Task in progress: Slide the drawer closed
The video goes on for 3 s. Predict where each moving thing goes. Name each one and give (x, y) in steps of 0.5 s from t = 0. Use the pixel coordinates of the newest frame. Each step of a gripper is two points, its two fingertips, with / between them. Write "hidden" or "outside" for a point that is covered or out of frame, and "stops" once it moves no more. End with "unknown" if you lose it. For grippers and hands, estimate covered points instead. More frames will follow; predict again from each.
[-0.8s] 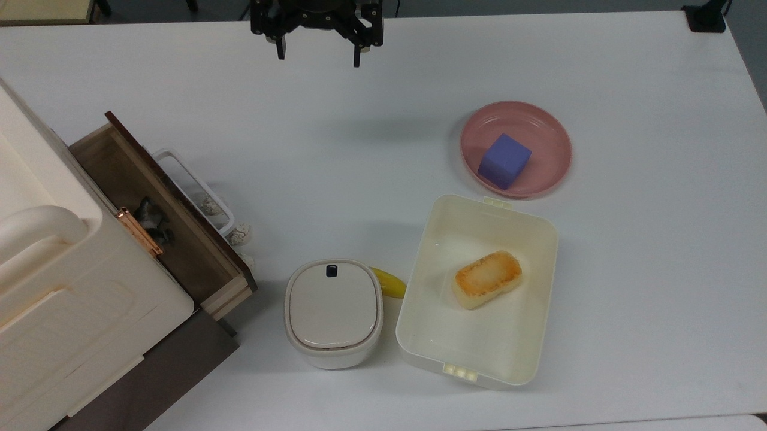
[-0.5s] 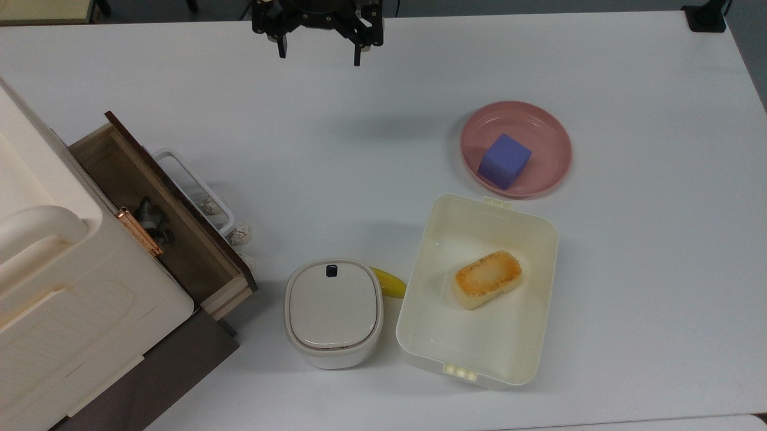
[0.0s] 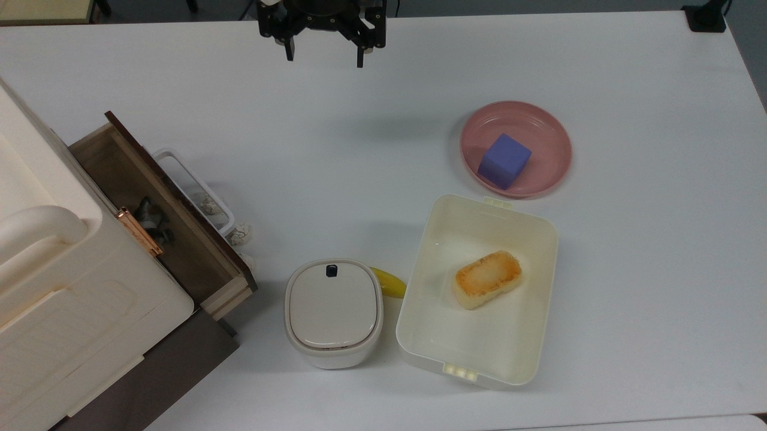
brown wooden drawer with white handle: (149, 225) (149, 225) (149, 225) (144, 227) (118, 244) (100, 256) (98, 257)
gripper: (294, 56)/(358, 62) (304, 82)/(310, 85) (251, 154)/(253, 156) (221, 191)/(221, 192) (191, 207)/(191, 207) (159, 212)/(160, 213) (205, 167)/(244, 184)

